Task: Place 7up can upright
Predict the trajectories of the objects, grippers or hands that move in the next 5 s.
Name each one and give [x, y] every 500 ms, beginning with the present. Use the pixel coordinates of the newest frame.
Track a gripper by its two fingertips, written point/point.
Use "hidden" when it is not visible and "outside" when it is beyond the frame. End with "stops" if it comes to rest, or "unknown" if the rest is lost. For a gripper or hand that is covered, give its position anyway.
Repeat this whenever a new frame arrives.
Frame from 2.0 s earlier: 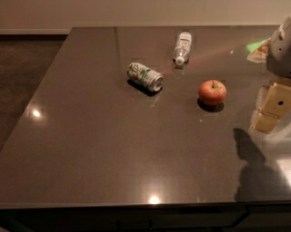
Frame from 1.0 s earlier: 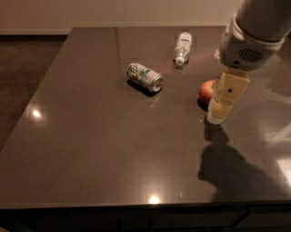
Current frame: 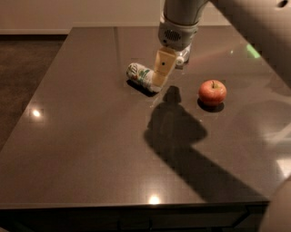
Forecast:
white and green 7up can: [144, 78] [145, 78] [146, 77] [145, 78] [145, 78] [146, 77] [145, 78] [146, 76] [144, 72] [138, 68] [134, 65]
robot gripper with tan fingers: [155, 89]/[173, 46] [145, 89]/[166, 49] [134, 88]/[158, 53] [126, 88]/[153, 56] [123, 88]/[150, 59] [124, 87]/[148, 62] [130, 84]/[145, 68] [131, 78]/[143, 65] [130, 73]/[139, 61] [125, 70]/[133, 57] [121, 67]/[128, 54]

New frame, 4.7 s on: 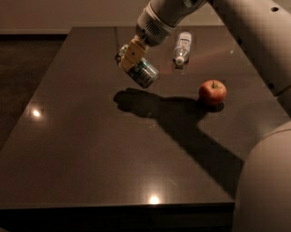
white and green 7up can: [136, 66] [133, 65] [129, 64] [125, 64] [119, 66] [113, 67] [108, 66] [105, 66] [104, 67] [103, 68] [102, 69]
robot gripper with tan fingers: [124, 68]/[131, 55] [120, 66]/[127, 53] [116, 64]/[122, 51] [112, 63]/[118, 50] [107, 64]/[114, 50] [101, 64]/[108, 51] [96, 64]/[104, 50] [94, 65]/[102, 51] [93, 66]/[101, 52] [93, 67]/[101, 53] [91, 68]/[100, 53]

